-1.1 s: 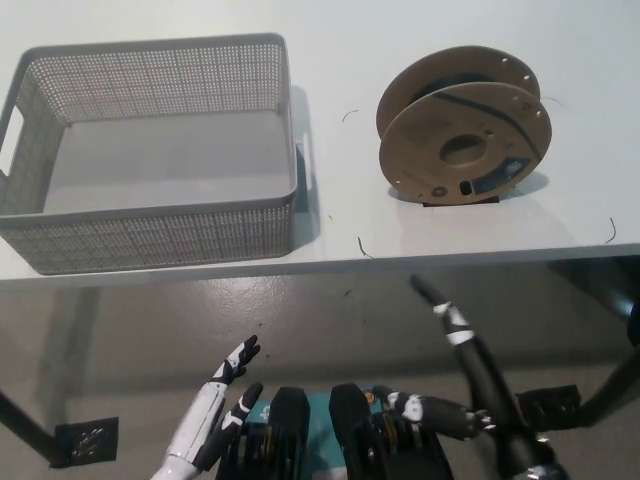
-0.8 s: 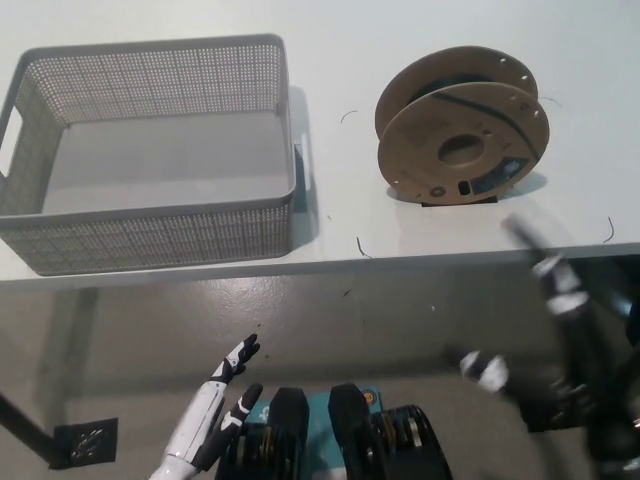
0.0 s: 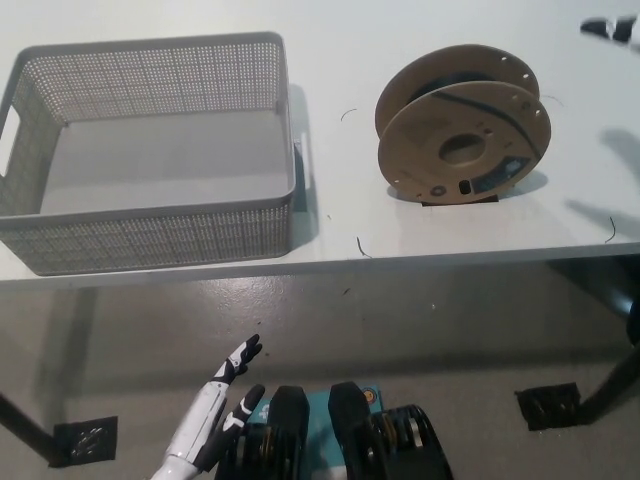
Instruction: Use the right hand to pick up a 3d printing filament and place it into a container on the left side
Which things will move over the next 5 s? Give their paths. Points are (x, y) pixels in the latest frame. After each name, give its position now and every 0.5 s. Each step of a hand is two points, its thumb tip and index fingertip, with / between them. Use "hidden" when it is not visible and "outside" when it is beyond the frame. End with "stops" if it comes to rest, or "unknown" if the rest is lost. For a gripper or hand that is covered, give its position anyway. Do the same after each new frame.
brown cardboard filament spool: (464, 125) (464, 125) (464, 125) (464, 125) (463, 125) (460, 123) (456, 112) (453, 121) (436, 97) (400, 24) (284, 15)
left robot hand: (260, 388)/(256, 337) (262, 392)/(257, 342) (263, 399)/(259, 349) (264, 411)/(260, 362) (265, 412)/(263, 362) (266, 411)/(265, 359) (268, 406)/(267, 354) stops
right robot hand: (583, 27)/(638, 0) (532, 14)/(574, 0) (454, 30)/(456, 0) (447, 80)/(428, 14) (472, 116)/(439, 46) (470, 120)/(446, 46) (445, 91)/(457, 21) (465, 89)/(489, 68) (474, 62)/(475, 85) (451, 0)/(437, 26) (324, 0)/(323, 7)

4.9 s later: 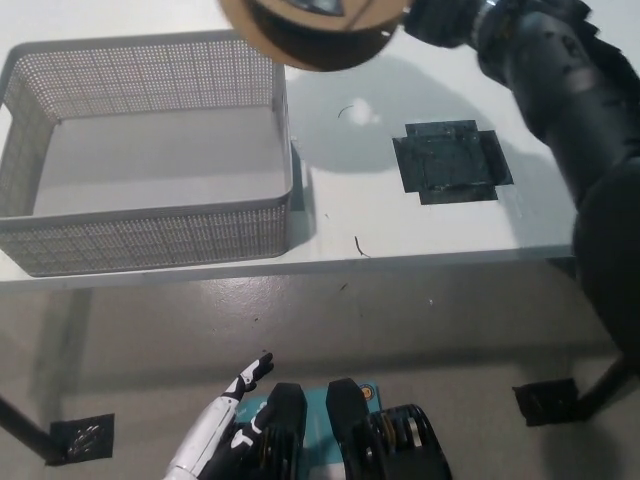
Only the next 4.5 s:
brown cardboard filament spool: (314, 0) (202, 56) (193, 132) (190, 162) stops
left robot hand: (270, 406)/(270, 355) (271, 406)/(273, 353) (280, 404)/(287, 348) (285, 402)/(293, 345) (283, 403)/(292, 348) (282, 406)/(290, 351) (281, 411)/(288, 359) (279, 414)/(285, 363) (269, 400)/(270, 352) (267, 391)/(266, 341)
right robot hand: (355, 0)/(350, 0) (238, 1)/(250, 25) (209, 25)/(239, 15) outside outside (408, 6)/(460, 0) (414, 147)/(451, 66) (419, 304)/(455, 167) (402, 404)/(437, 269) (376, 437)/(393, 325)

